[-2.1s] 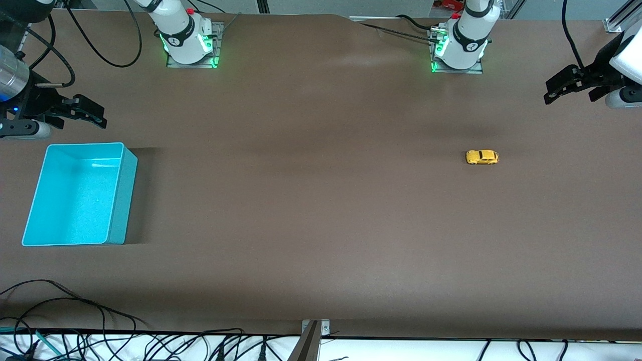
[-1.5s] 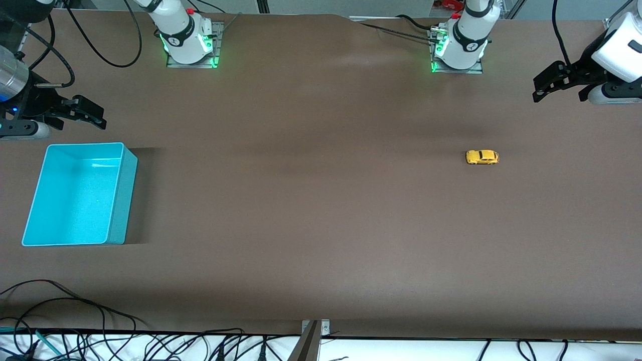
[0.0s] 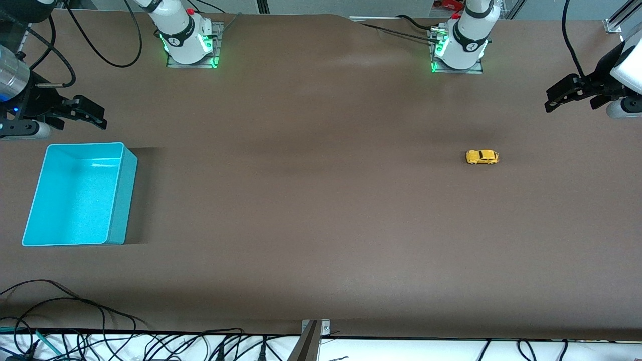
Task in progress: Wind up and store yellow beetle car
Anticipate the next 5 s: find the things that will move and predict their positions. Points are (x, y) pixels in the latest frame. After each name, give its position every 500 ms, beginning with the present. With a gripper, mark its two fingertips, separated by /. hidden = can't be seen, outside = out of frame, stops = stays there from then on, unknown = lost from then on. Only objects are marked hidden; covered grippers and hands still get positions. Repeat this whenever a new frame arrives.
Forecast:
robot's left gripper: (548, 107)/(589, 104) (549, 107)/(590, 104) (548, 107)/(589, 104) (548, 107)/(589, 105) (548, 108)/(589, 105) (537, 117)/(576, 115) (512, 135)/(546, 132) (495, 144)/(526, 144) (487, 136)/(514, 145) (482, 127)/(499, 149) (488, 134)/(493, 159)

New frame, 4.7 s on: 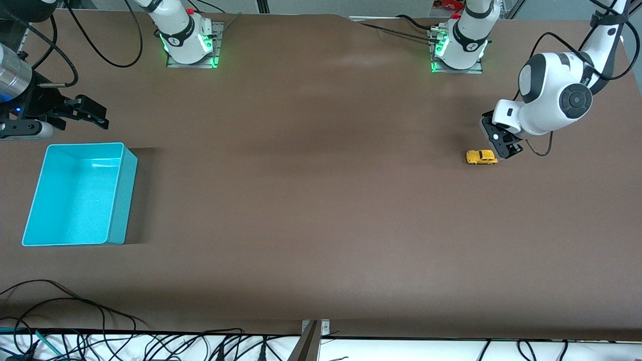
yellow beetle toy car: (483, 157) (483, 157) (483, 157) (483, 158) (483, 158) (484, 161) (487, 162) (496, 162) (502, 161) (507, 161) (511, 160)
robot's left gripper: (483, 127)/(495, 151) (489, 138)/(492, 163) (486, 143)/(487, 167) (487, 144)/(488, 167) (486, 152)/(487, 163) (488, 156)/(489, 167) (490, 157)/(492, 168) (498, 156)/(500, 167) (514, 155)/(516, 166) stops

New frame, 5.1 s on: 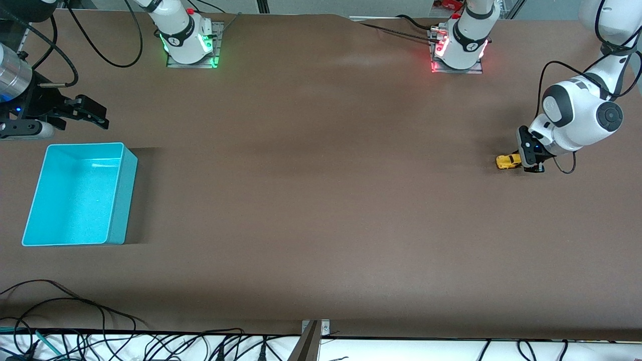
yellow beetle toy car: (512, 160) (513, 160) (486, 162) (460, 164) (434, 166) (351, 171) (277, 176) (245, 178) (239, 178) stops
robot's left gripper: (514, 155)/(516, 166) (517, 155)/(520, 166) (518, 155)/(521, 166) (519, 151)/(523, 170) (521, 148)/(526, 171) (526, 148)/(531, 172) (551, 159)/(559, 183) (560, 156)/(569, 181) (578, 139)/(590, 168) (584, 111)/(607, 142) (577, 86)/(613, 112)
robot's right gripper: (66, 126)/(105, 125) (66, 126)/(105, 125) (66, 126)/(105, 125) (66, 126)/(105, 125) (66, 126)/(105, 125) (66, 126)/(105, 125) (66, 126)/(105, 125) (66, 126)/(105, 125) (66, 126)/(105, 125) (66, 128)/(105, 127) (96, 157)/(131, 163)

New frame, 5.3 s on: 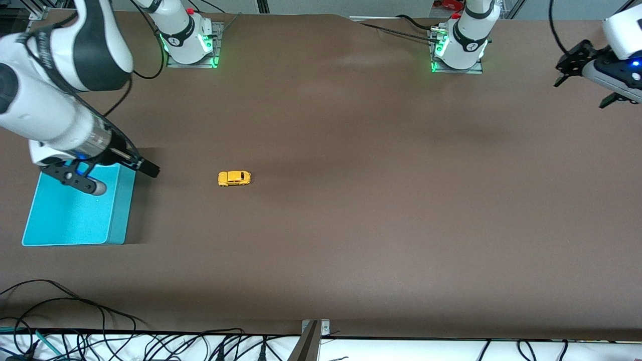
yellow beetle toy car: (235, 178) (235, 178) (235, 178) (235, 178) (235, 178) (235, 178) (234, 179) (234, 180) (197, 183) (129, 185) (77, 169)
robot's left gripper: (559, 84)/(600, 103) (547, 83)/(591, 94) (547, 83)/(590, 92) (547, 86)/(589, 94) (539, 85)/(581, 93) stops
robot's right gripper: (124, 159)/(154, 173) (162, 156)/(178, 181) (203, 164)/(209, 190) (213, 164)/(216, 190) (222, 164)/(224, 189) (230, 164)/(231, 189) (231, 172)/(232, 184) (230, 174)/(231, 186) (188, 175)/(191, 190) (118, 180)/(125, 194) (65, 166)/(78, 176)

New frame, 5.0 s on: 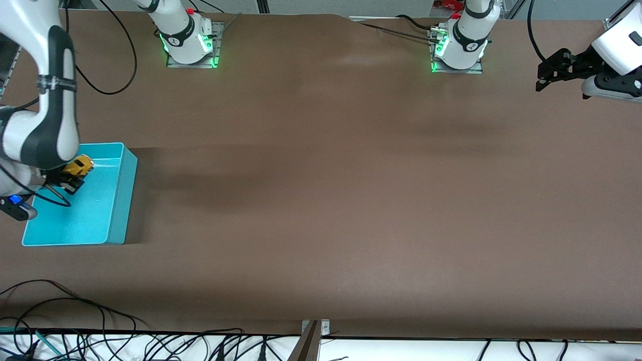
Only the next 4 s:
yellow beetle toy car: (77, 168) (74, 170) (91, 181) (100, 186) stops
robot's right gripper: (67, 167)/(80, 177) (65, 170)/(79, 177) (83, 179)/(96, 185) (65, 169)/(91, 182) (26, 150)/(56, 165) (39, 155)/(72, 164) (54, 137)/(91, 141) (50, 126)/(88, 129) (45, 123)/(84, 127)

